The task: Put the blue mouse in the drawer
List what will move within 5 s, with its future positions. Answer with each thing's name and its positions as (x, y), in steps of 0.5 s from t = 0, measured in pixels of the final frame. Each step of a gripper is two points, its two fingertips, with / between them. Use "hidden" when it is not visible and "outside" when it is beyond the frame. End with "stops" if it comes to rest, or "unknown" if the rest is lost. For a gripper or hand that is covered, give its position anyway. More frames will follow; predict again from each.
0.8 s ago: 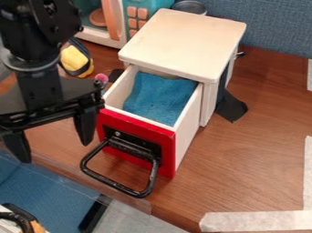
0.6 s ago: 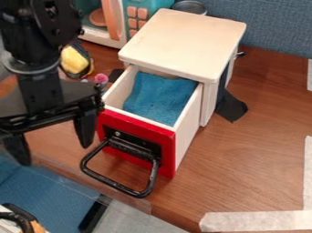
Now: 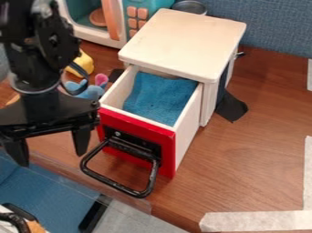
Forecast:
blue plush mouse: (87, 93) (87, 93) (87, 93) (87, 93) (87, 93) (87, 93) (87, 93) (87, 94) (87, 94) (74, 88) (60, 80)
black robot gripper: (24, 165)/(81, 155) (4, 138)/(56, 140) (2, 120)/(42, 132) (9, 96)/(35, 112) (37, 77)/(47, 91) (52, 74)/(58, 91) (63, 77)/(68, 96) (73, 82)/(78, 103) (78, 89)/(82, 107) (62, 88)/(67, 101) (46, 83)/(52, 93)

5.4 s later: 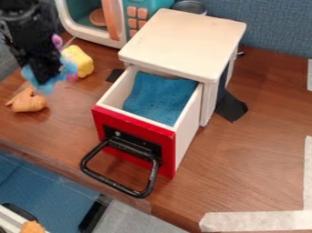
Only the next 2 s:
blue plush mouse: (49, 69) (76, 67) (103, 77) (121, 85) (143, 93)
black robot gripper: (34, 75)/(42, 85) (59, 74)/(69, 84) (85, 82)/(98, 89) (100, 90)/(116, 96) (121, 97)/(138, 103)

